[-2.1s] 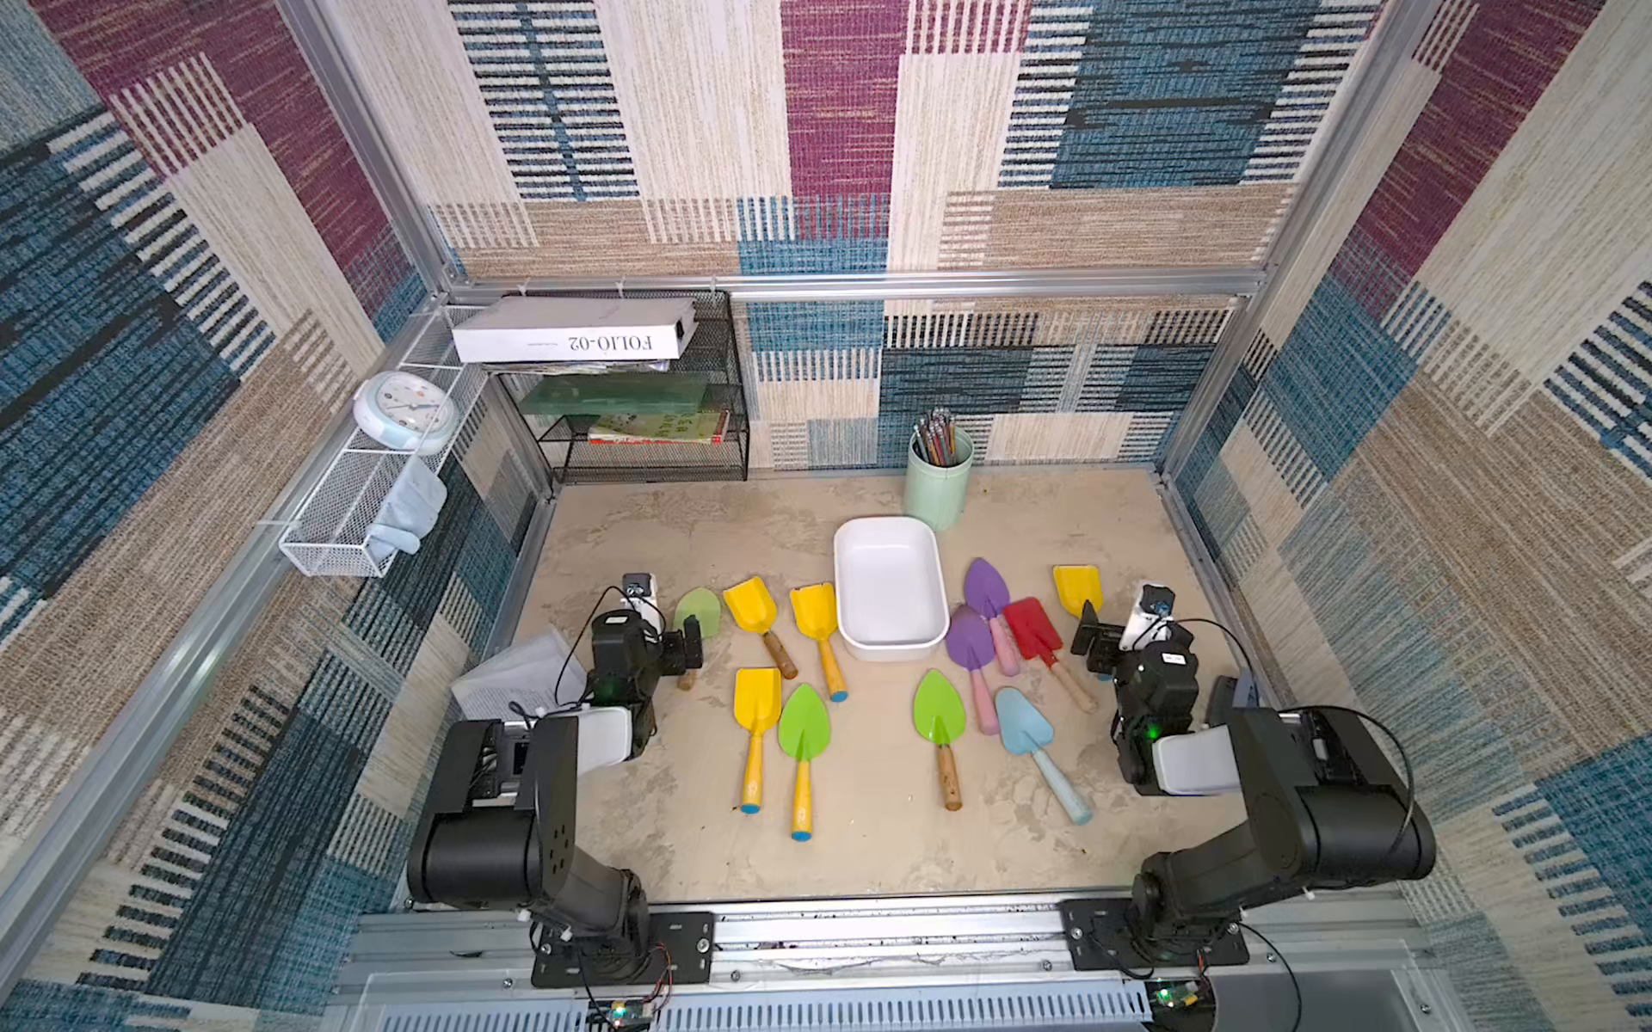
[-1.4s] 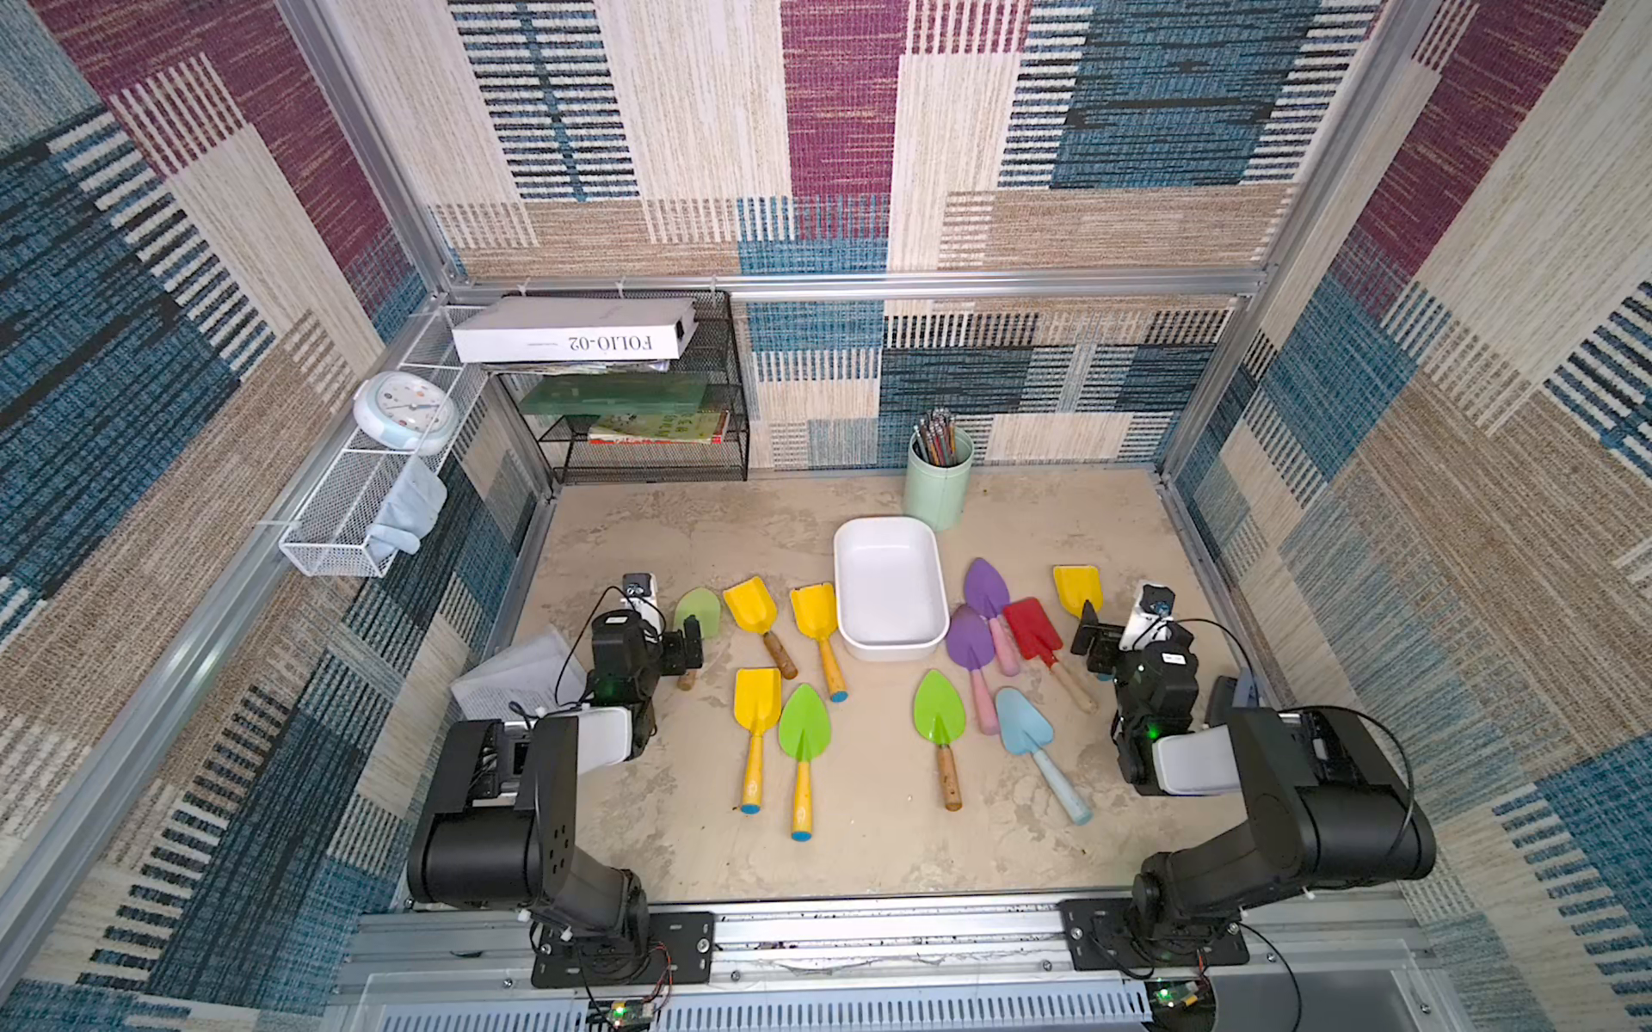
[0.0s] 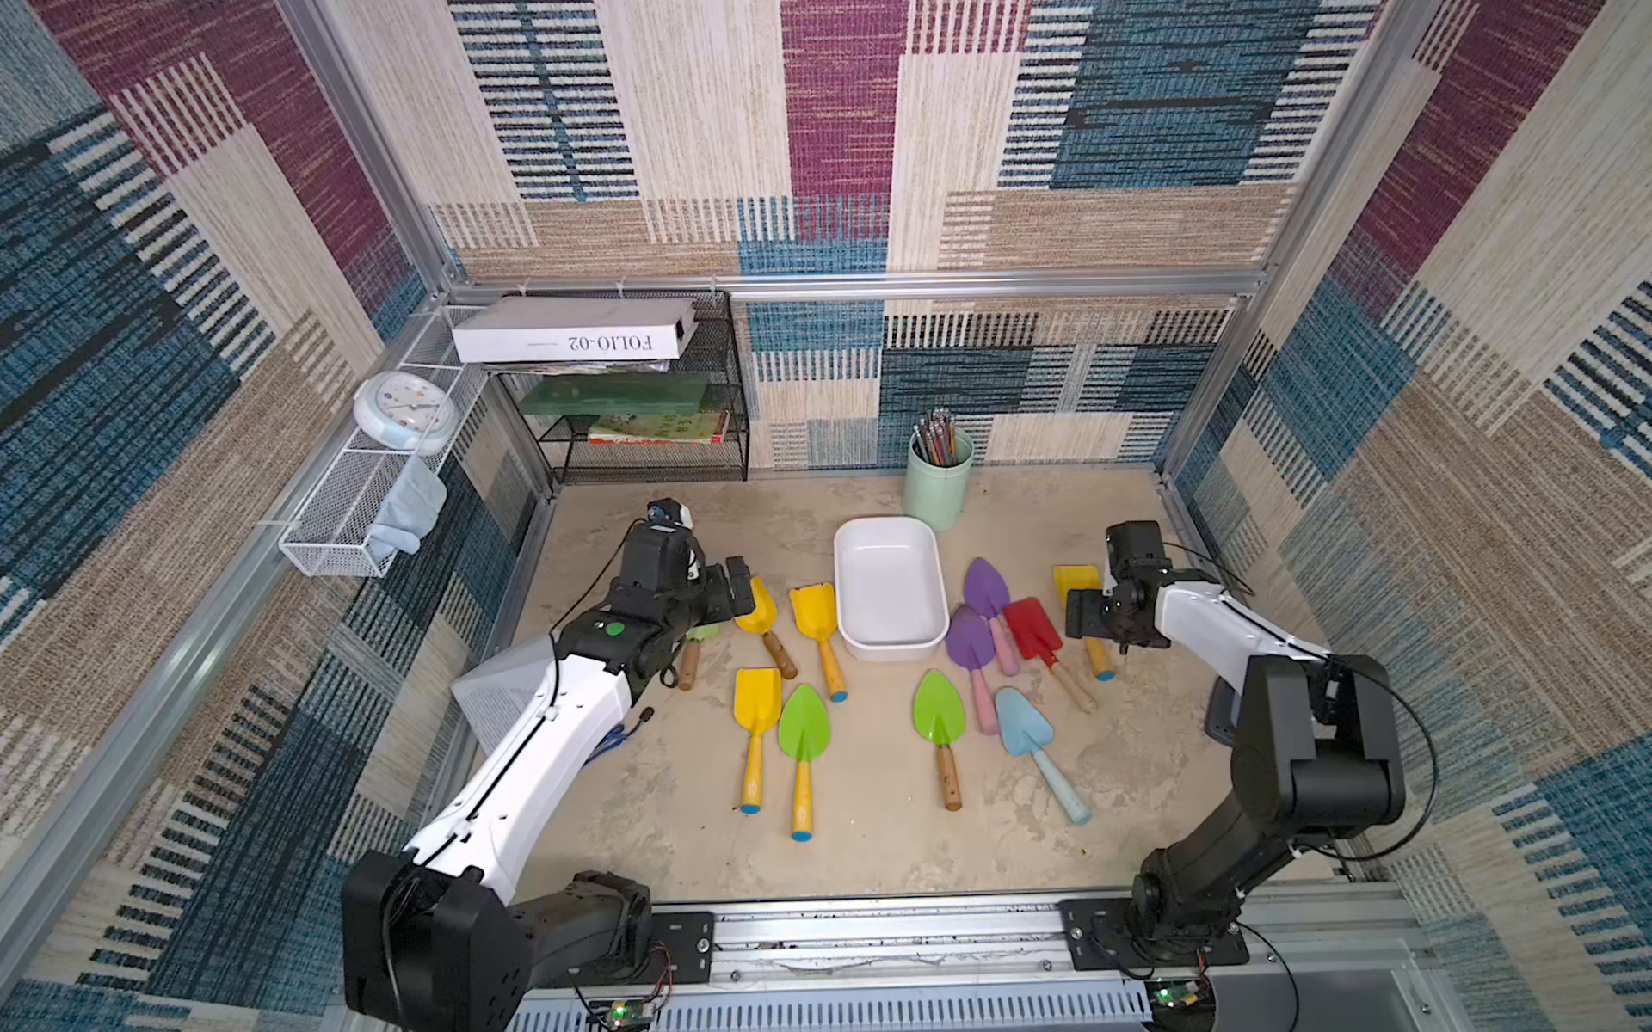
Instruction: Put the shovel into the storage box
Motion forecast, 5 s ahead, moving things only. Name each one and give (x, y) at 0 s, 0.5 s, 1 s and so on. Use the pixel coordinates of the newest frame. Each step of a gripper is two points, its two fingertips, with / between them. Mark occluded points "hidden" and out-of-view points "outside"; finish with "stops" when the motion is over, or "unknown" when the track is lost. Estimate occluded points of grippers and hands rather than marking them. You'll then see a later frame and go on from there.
yellow square shovel with yellow handle: (1084, 614) (1084, 614) (1085, 613) (1087, 611) (1110, 570) (1007, 552) (972, 562) (950, 561) (930, 558) (909, 556) (899, 550)
robot's left gripper: (678, 586)/(745, 572) (687, 605)/(756, 595) (716, 605)/(784, 598) (749, 595)/(817, 590) (788, 572)/(854, 567) (869, 557)/(929, 552) (894, 554)/(946, 550) (915, 553)/(938, 549) (929, 548)/(931, 548) (907, 539)/(909, 538) (887, 512)/(889, 511)
robot's right gripper: (1077, 622)/(1137, 629) (1078, 660)/(1123, 665) (1079, 653)/(1106, 657) (1084, 649)/(1098, 651) (1103, 612)/(1118, 614) (1018, 609)/(1032, 605) (982, 620)/(995, 616) (956, 619)/(970, 615) (951, 618)/(964, 615) (933, 612)/(990, 598) (955, 622)/(1016, 607)

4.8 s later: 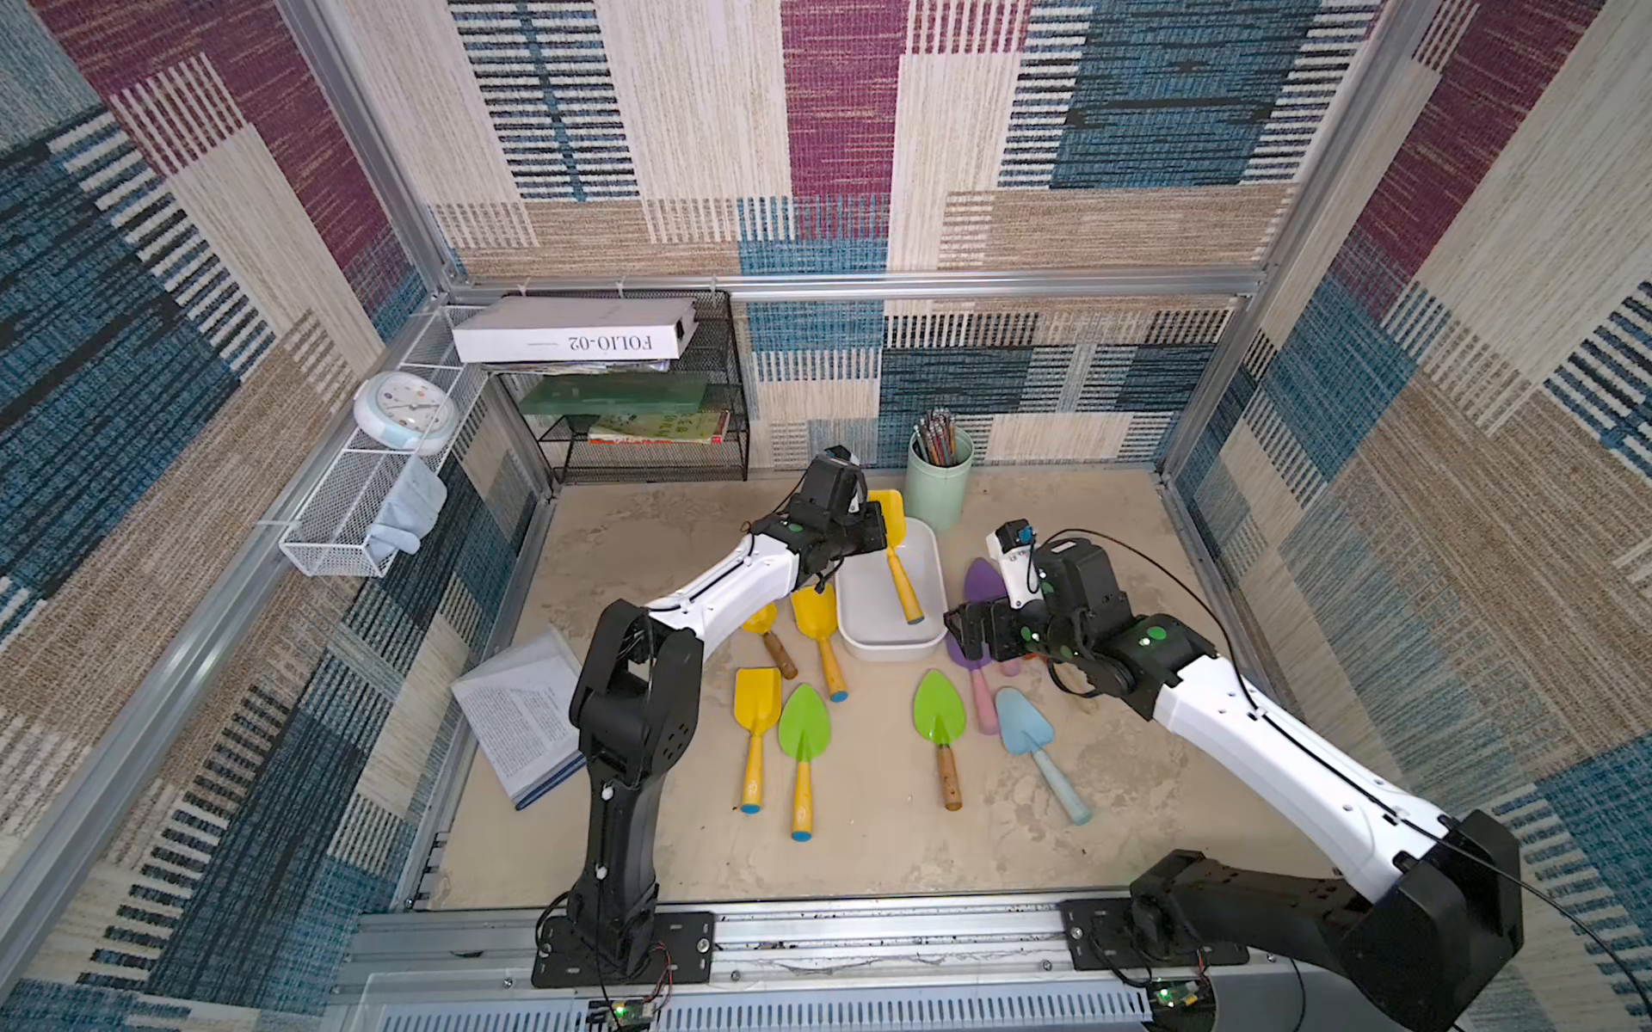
yellow square shovel with yellow handle: (896, 550) (903, 550) (904, 571) (909, 579) (907, 586) stops
red shovel with wooden handle: (1045, 645) (1045, 645) (1045, 645) (1045, 645) (1045, 645) (1045, 645) (1045, 645) (1045, 645) (1043, 640) (1043, 603) (1017, 583)
robot's left gripper: (879, 526)/(881, 526) (892, 524)/(894, 524) (892, 550)/(894, 550) (896, 559)/(898, 559) (882, 571)/(910, 567) (859, 560)/(913, 556) (883, 546)/(940, 547) (882, 568)/(937, 570) (883, 573)/(938, 576) (896, 582)/(952, 586) (921, 581)/(972, 581)
robot's right gripper: (946, 618)/(1007, 603) (960, 630)/(1021, 614) (964, 643)/(1025, 626) (962, 648)/(1022, 633) (962, 655)/(1022, 639) (985, 651)/(1046, 639) (1037, 660)/(1092, 654) (1052, 682)/(1093, 674) (1064, 698)/(1079, 695) (1068, 664)/(1080, 662) (1025, 645)/(1036, 642)

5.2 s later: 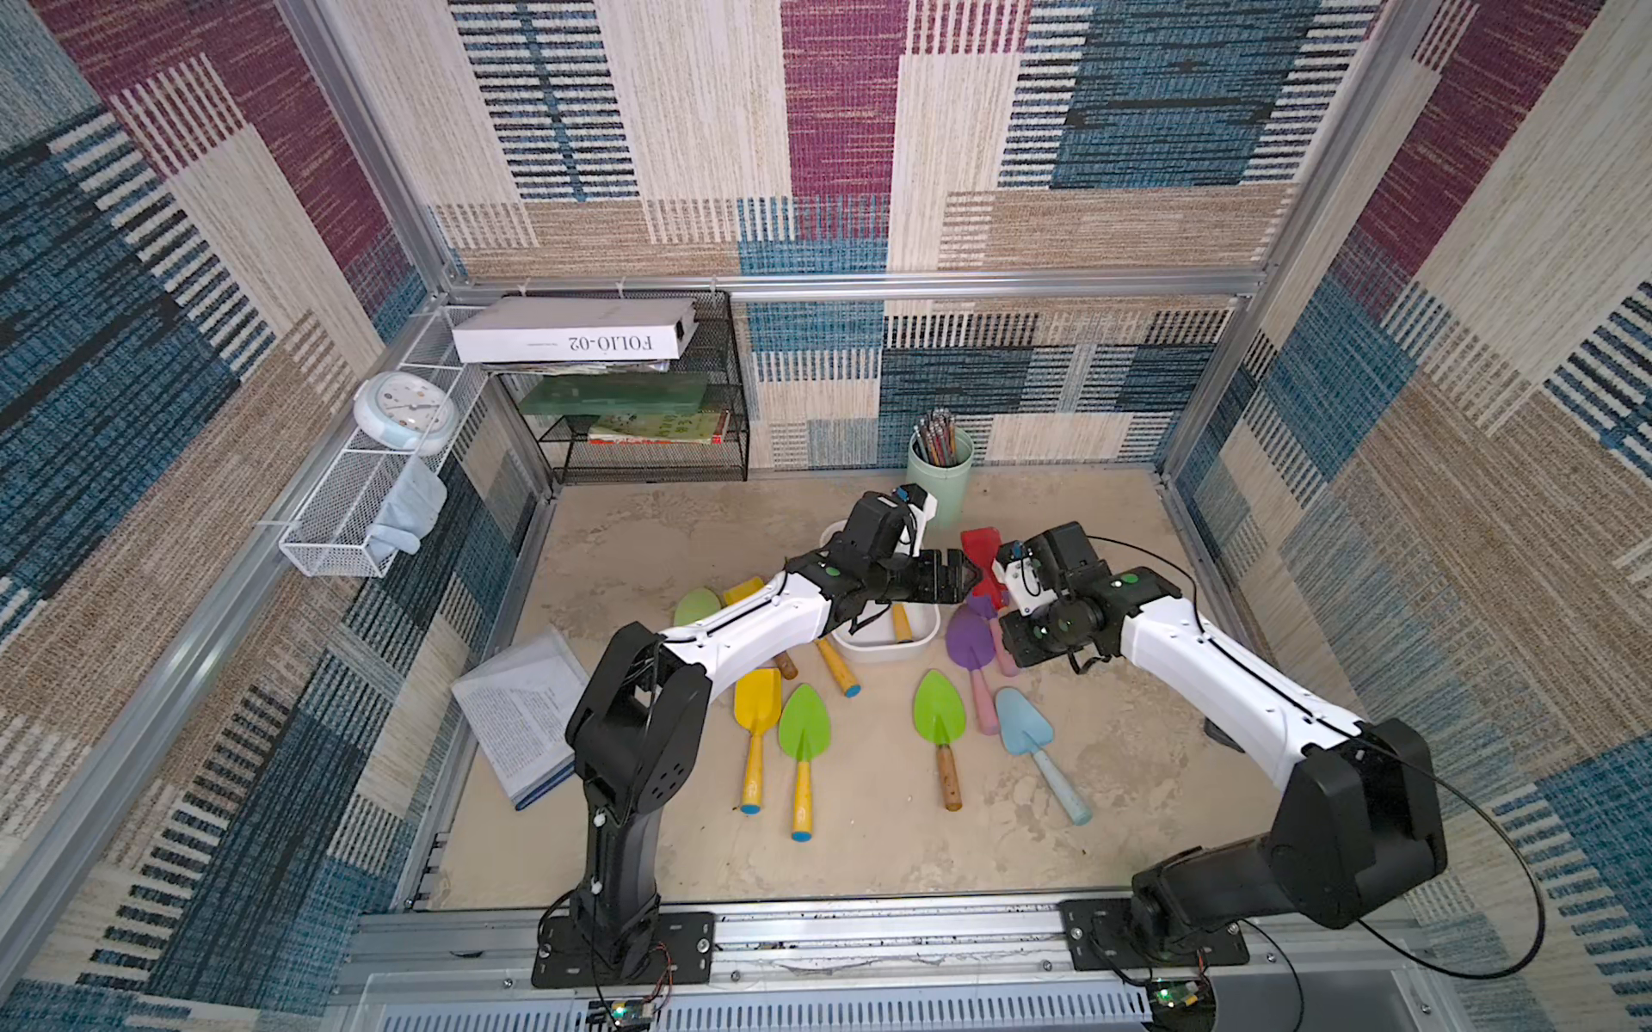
red shovel with wooden handle: (994, 580) (976, 574) (967, 577) (956, 574) (923, 566) (903, 556) (897, 560) (900, 573) (900, 580) stops
robot's left gripper: (932, 575)/(981, 575) (943, 575)/(973, 574) (959, 569)/(959, 569) (940, 569)/(942, 569) (891, 526)/(893, 526) (880, 517)/(882, 517) (885, 552)/(887, 552) (888, 563)/(890, 563) (877, 570)/(896, 568) (868, 561)/(900, 557) (873, 557)/(910, 555)
robot's right gripper: (1009, 644)/(1019, 640) (990, 639)/(1001, 634) (985, 643)/(995, 640) (962, 643)/(1012, 626) (967, 641)/(1021, 623) (967, 641)/(1019, 625) (967, 643)/(1019, 627) (964, 646)/(1016, 630) (964, 647)/(1015, 631) (969, 648)/(1021, 632) (992, 668)/(1033, 657)

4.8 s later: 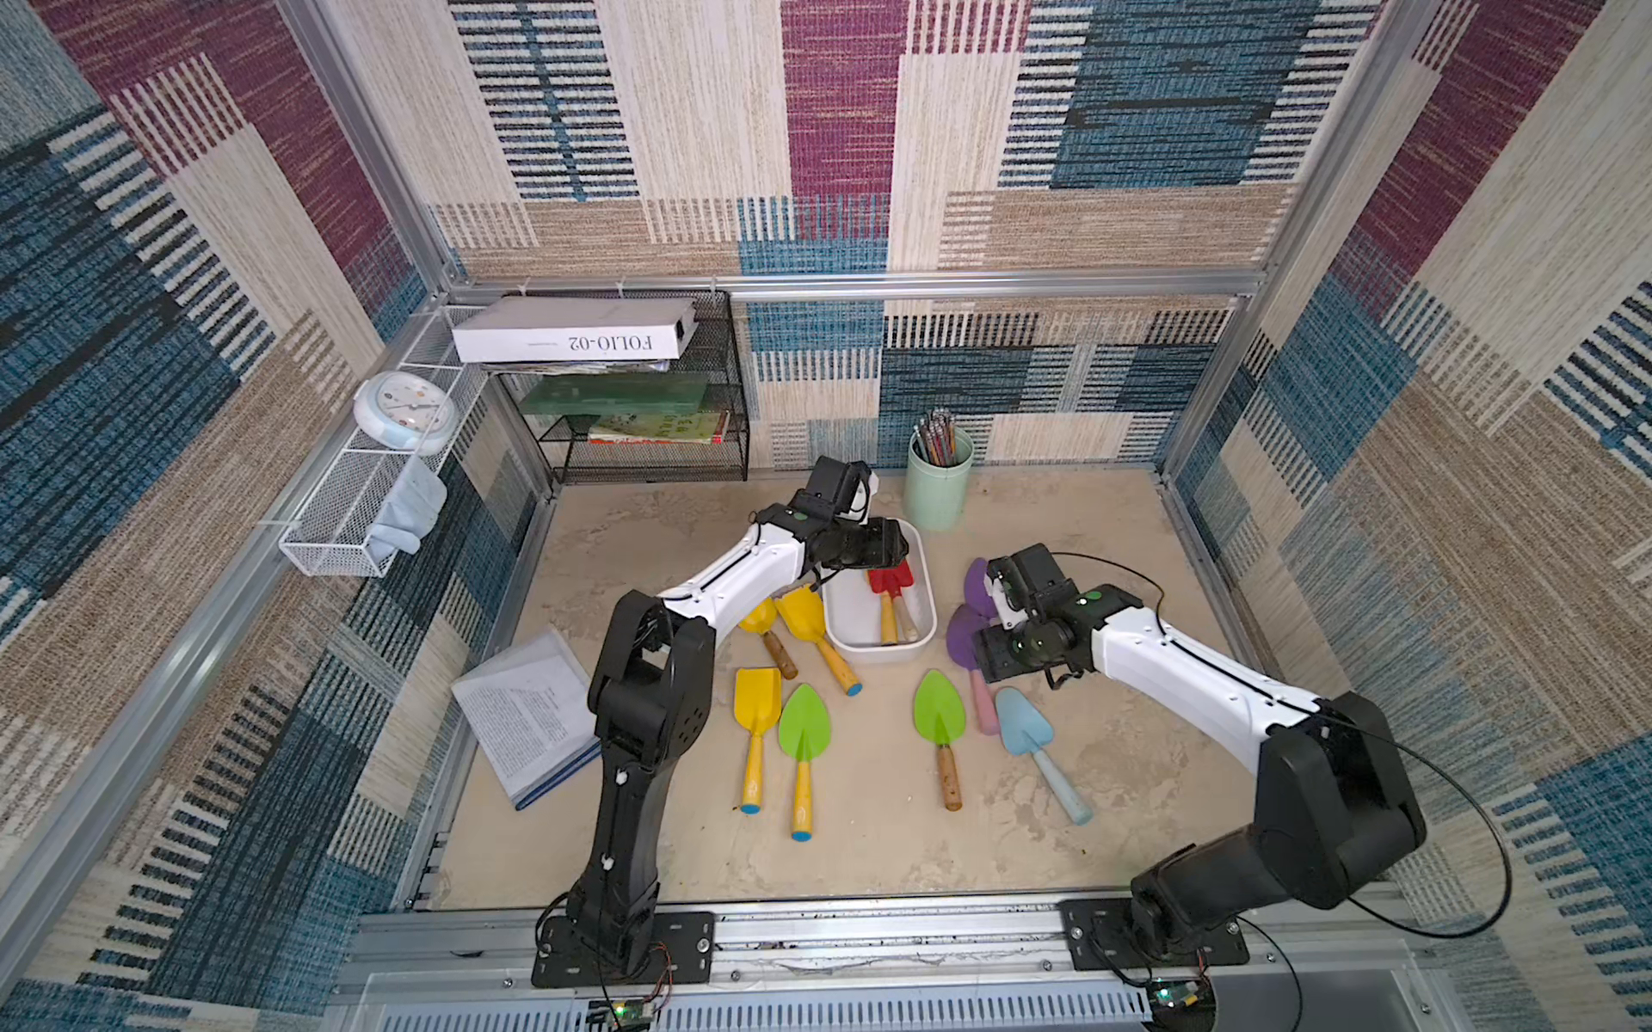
purple shovel with pink handle: (991, 609) (990, 608) (989, 607) (989, 606) (984, 587) (974, 574) (953, 568) (928, 555) (903, 542) (888, 547) (878, 562)
robot's left gripper: (872, 552)/(908, 549) (870, 570)/(908, 569) (876, 576)/(914, 575) (883, 575)/(922, 575) (900, 576)/(940, 575) (924, 557)/(961, 554) (938, 561)/(951, 559) (945, 555)/(946, 555) (891, 522)/(892, 522) (876, 525)/(876, 525) (870, 537)/(871, 537)
robot's right gripper: (982, 660)/(1029, 648) (1000, 665)/(1037, 657) (997, 662)/(1023, 656) (1005, 660)/(1019, 656) (1012, 639)/(1027, 635) (992, 645)/(1006, 640) (980, 640)/(994, 635) (965, 640)/(1000, 628) (973, 639)/(1020, 624) stops

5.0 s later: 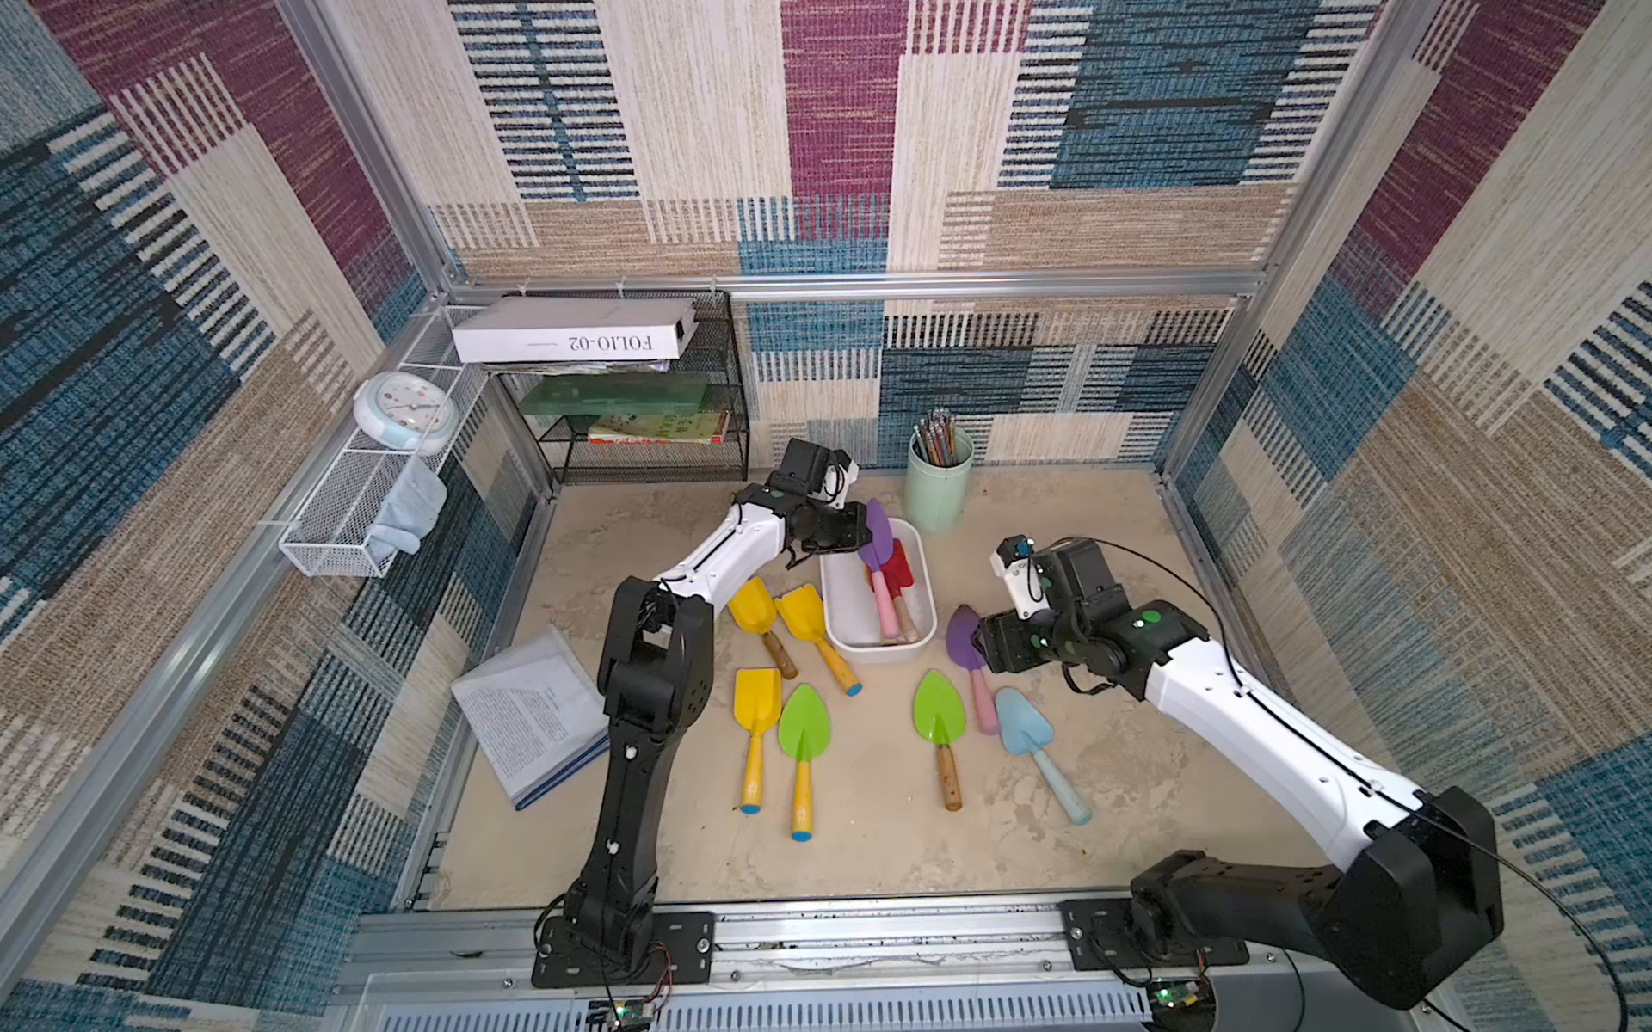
purple shovel with pink handle: (878, 562) (875, 570) (867, 580) (860, 586) (853, 588) (854, 588) (844, 586) (842, 586) (842, 586) (842, 586) hidden
robot's left gripper: (870, 537)/(871, 537) (869, 550)/(870, 550) (862, 560)/(873, 558) (852, 557)/(888, 553) (839, 561)/(887, 555) (847, 557)/(895, 552) (851, 531)/(903, 528) (848, 505)/(904, 505) (872, 551)/(931, 556) (860, 589)/(918, 590) (855, 596)/(913, 597)
robot's right gripper: (973, 640)/(1018, 626) (972, 641)/(1016, 627) (971, 642)/(1015, 628) (971, 644)/(1015, 631) (970, 646)/(1014, 632) (969, 647)/(1014, 633) (970, 647)/(1014, 633) (974, 656)/(1019, 643) (984, 693)/(1014, 686) (973, 705)/(1002, 698) (974, 710)/(993, 705)

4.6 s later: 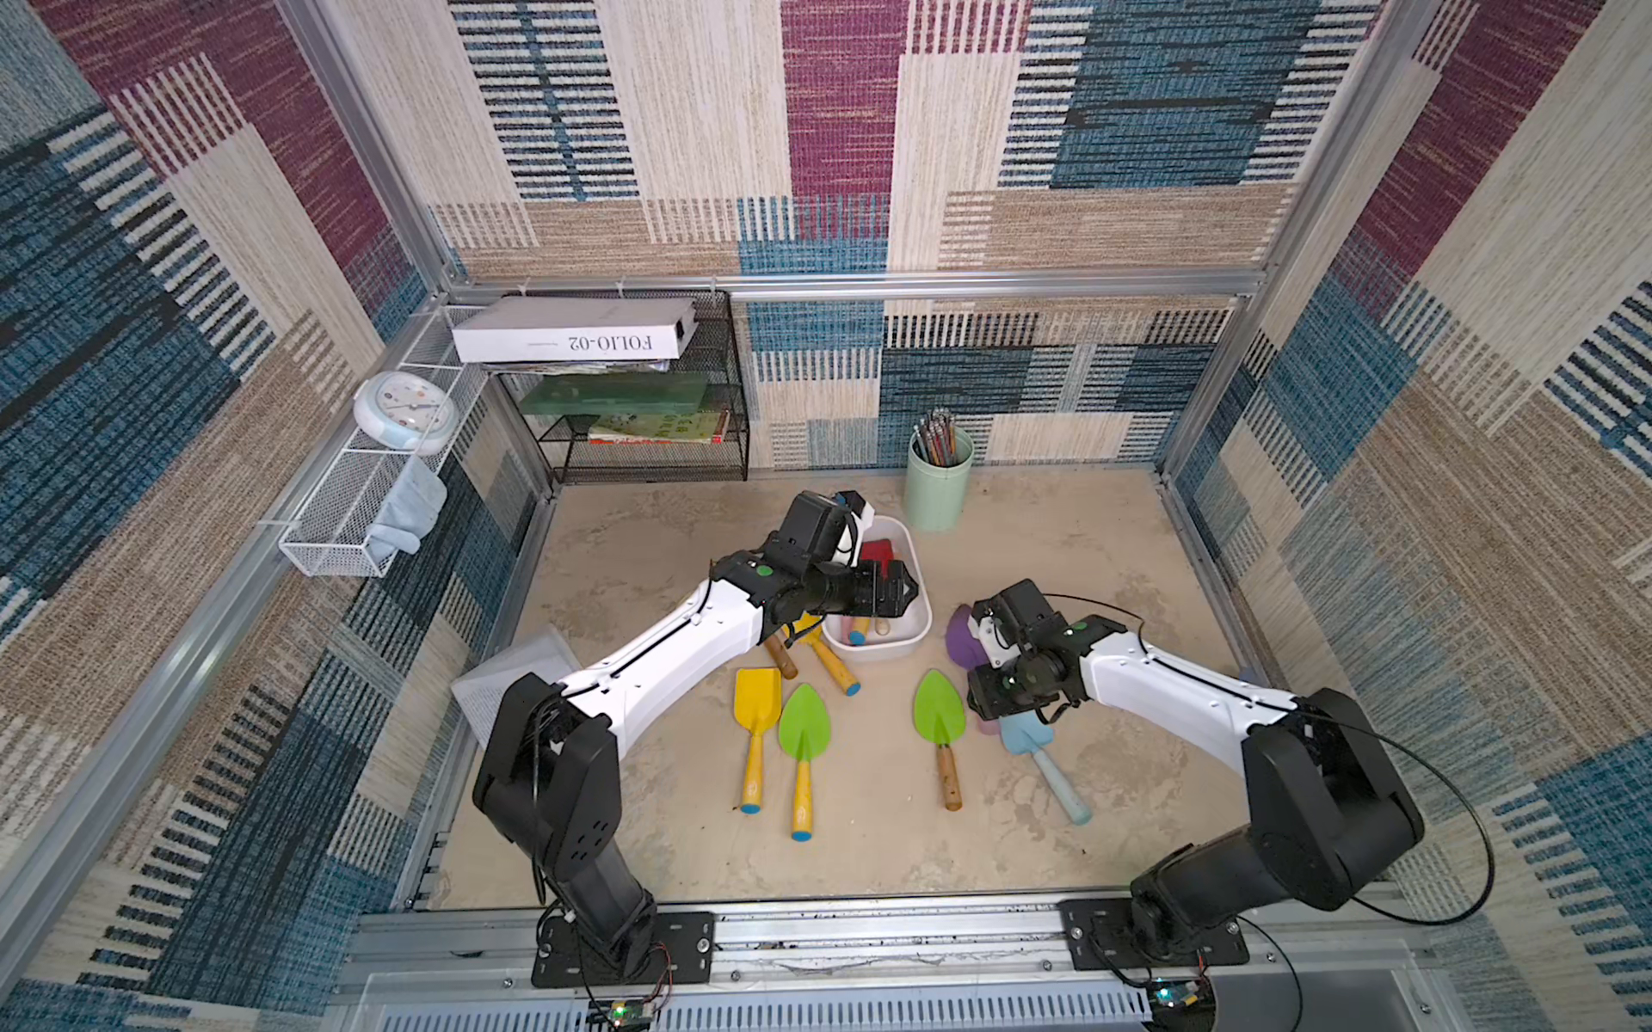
purple shovel with pink handle: (973, 660) (972, 639) (971, 617) (965, 609) (957, 606) (943, 592) (914, 556) (893, 541) (885, 551) (885, 566) (886, 576)
robot's left gripper: (859, 590)/(916, 591) (855, 595)/(913, 596) (866, 606)/(921, 602) (900, 599)/(945, 595) (927, 584)/(947, 580) (942, 576)/(943, 576) (909, 535)/(910, 535) (873, 500)/(874, 499) (875, 523)/(876, 522) (879, 537)/(881, 537) (880, 549)/(883, 548)
robot's right gripper: (971, 704)/(1000, 697) (977, 708)/(991, 705) (982, 678)/(995, 675) (976, 659)/(989, 655) (966, 661)/(978, 656) (963, 660)/(979, 654) (957, 652)/(998, 637) stops

